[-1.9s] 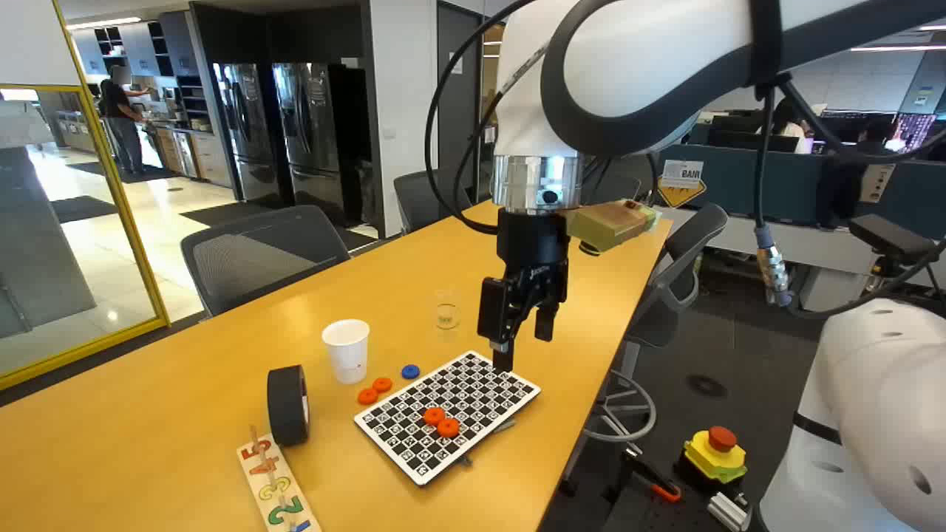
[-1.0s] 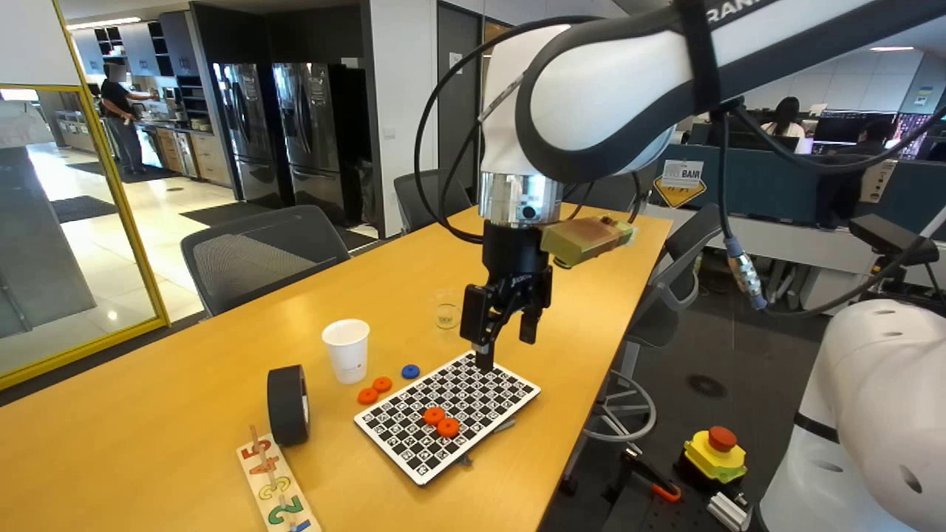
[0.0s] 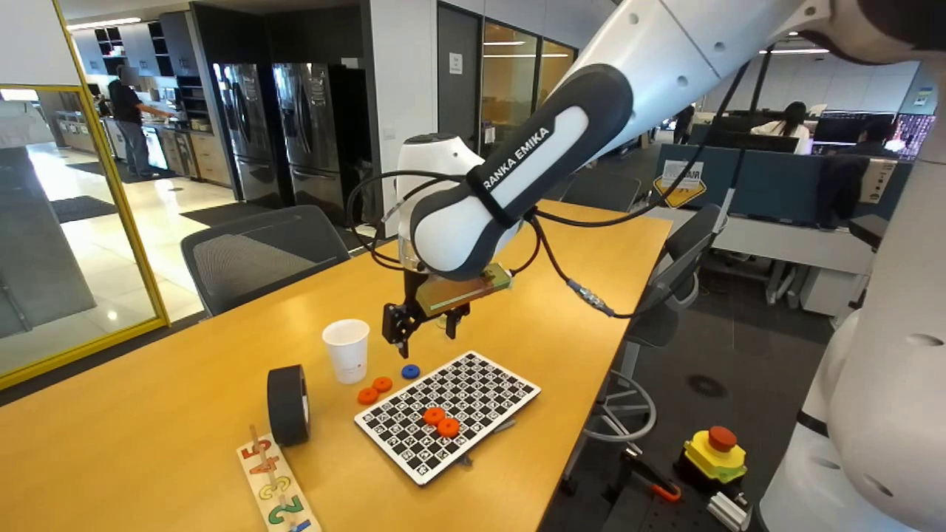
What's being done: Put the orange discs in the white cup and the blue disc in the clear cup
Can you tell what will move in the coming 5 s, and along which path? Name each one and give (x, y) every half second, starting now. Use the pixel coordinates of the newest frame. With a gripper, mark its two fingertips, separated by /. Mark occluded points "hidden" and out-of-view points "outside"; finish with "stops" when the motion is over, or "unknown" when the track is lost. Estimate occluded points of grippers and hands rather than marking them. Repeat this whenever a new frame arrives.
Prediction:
blue disc: (411, 371) (411, 371) (411, 371) (411, 371) (411, 371) (411, 371) (415, 370) (414, 354) (412, 308) (432, 286) (446, 293)
gripper: (449, 335)/(407, 354) (438, 337)/(398, 353) (430, 349)/(393, 364) (427, 354)/(391, 368) (432, 357)/(396, 371) (432, 359)/(397, 374) (424, 365)/(407, 372) (424, 359)/(408, 366) (416, 303)/(400, 308) (440, 281)/(424, 285) (457, 291)/(441, 295)

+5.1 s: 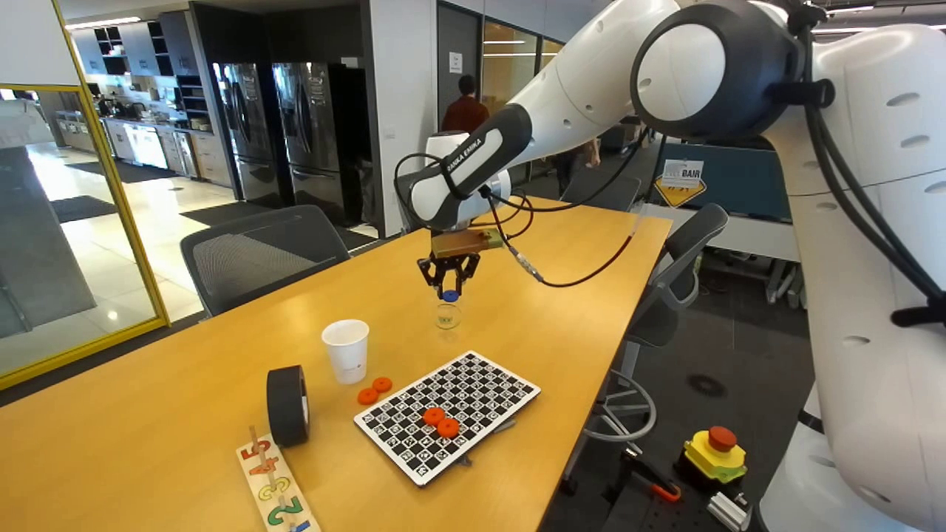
blue disc: (449, 296) (448, 312) (444, 332) stops
gripper: (458, 293)/(442, 297) (459, 294)/(443, 297) (462, 286)/(429, 293) (435, 286)/(402, 303) (416, 318)/(393, 343) (407, 341)/(401, 370) (402, 348)/(401, 376) (391, 352)/(392, 380) (387, 360)/(389, 387) stops

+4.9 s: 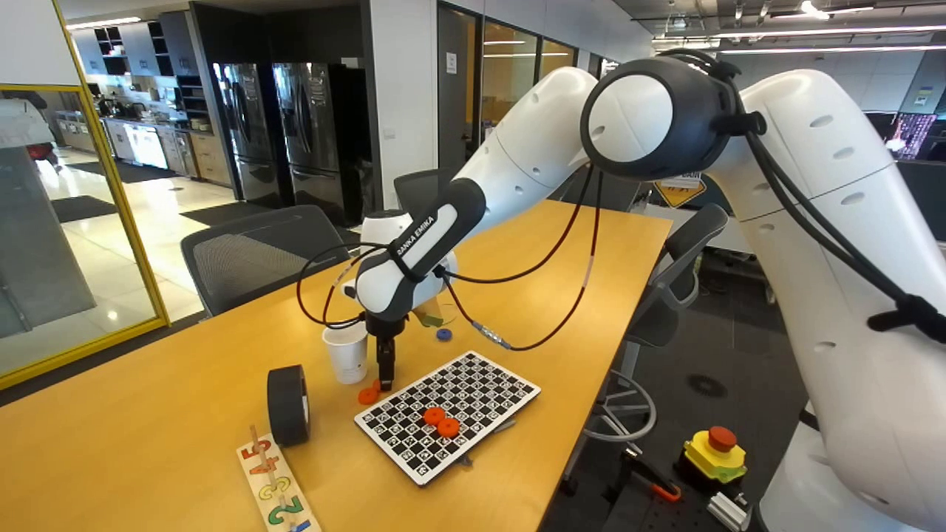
orange disc: (381, 384) (381, 384) (381, 384) (381, 383) (382, 378) (384, 373) (393, 341) (378, 309) (368, 314) (359, 319) (350, 324)
gripper: (385, 362)/(387, 389) (385, 364)/(387, 391) (385, 364)/(386, 390) (383, 365)/(385, 391) (381, 371)/(381, 383) (386, 369)/(386, 381) (397, 335)/(396, 347) (381, 302)/(379, 315) (364, 309)/(361, 322) (360, 316)/(359, 329) (352, 317)/(351, 329)

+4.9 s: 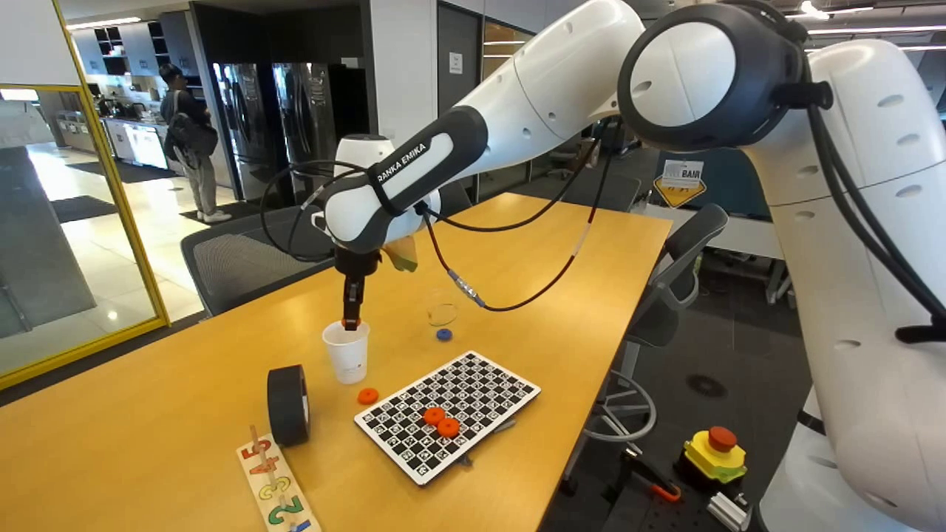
gripper: (353, 316)/(352, 328) (355, 311)/(352, 333) (361, 317)/(343, 342) (373, 345)/(339, 371) (391, 369)/(352, 394) (394, 382)/(355, 403) (392, 387)/(353, 407) (387, 385)/(348, 405) (385, 385)/(346, 405) (381, 388)/(358, 400) (386, 389)/(369, 398)

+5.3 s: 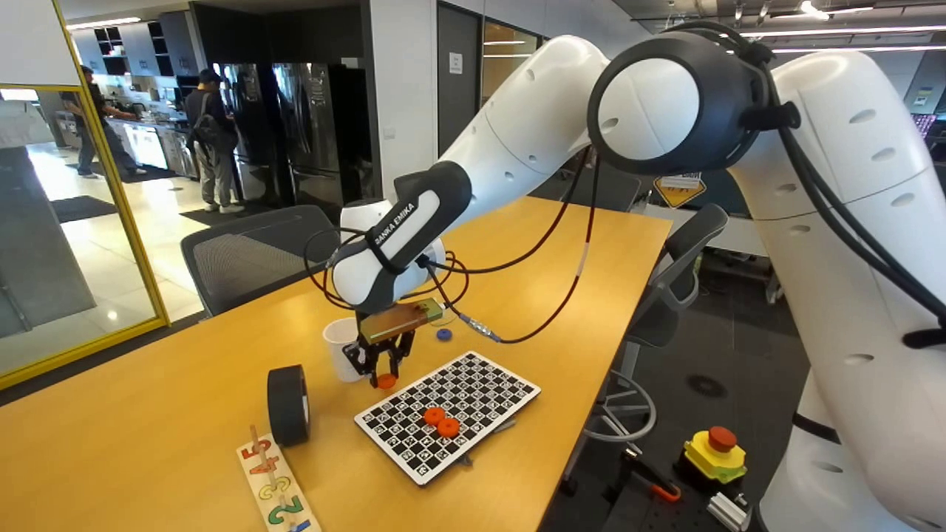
orange disc: (386, 381) (384, 337) (372, 328) (359, 323) hidden hidden hidden hidden hidden hidden hidden
gripper: (394, 377)/(376, 385) (394, 333)/(376, 340) (384, 315)/(364, 321) (369, 318)/(349, 323) (364, 321)/(344, 325) (371, 315)/(338, 323) (386, 321)/(343, 333) (431, 349)/(389, 366) (448, 379)/(410, 401) (451, 387)/(418, 412) (449, 396)/(416, 422)

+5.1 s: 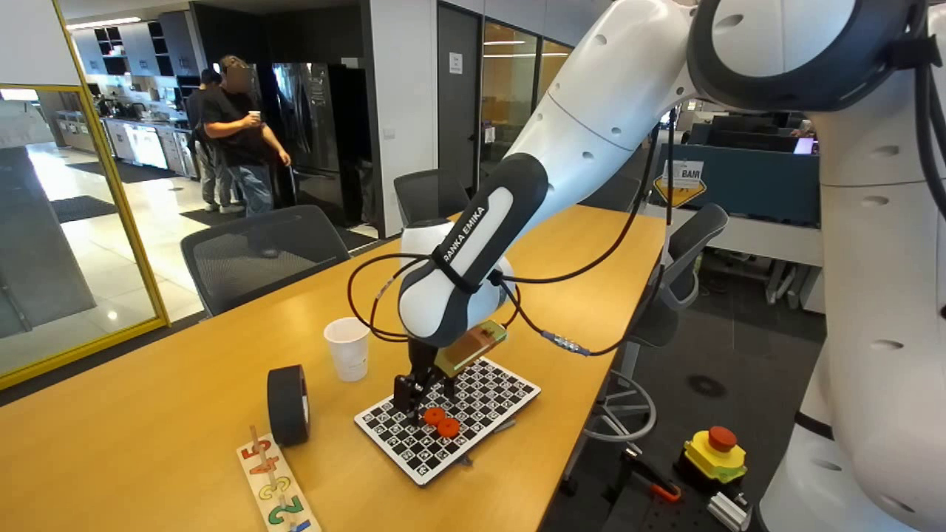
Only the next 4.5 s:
orange disc: (433, 417) (433, 417) (433, 417) (434, 414) (429, 398) (406, 352) (379, 330) (359, 321) hidden hidden
gripper: (448, 398)/(415, 424) (446, 401)/(413, 427) (447, 404)/(415, 430) (440, 410)/(424, 422) (440, 401)/(425, 412) (412, 343)/(396, 351) (384, 317)/(368, 324) (365, 318)/(348, 325) (362, 316)/(337, 327) (378, 318)/(341, 334)

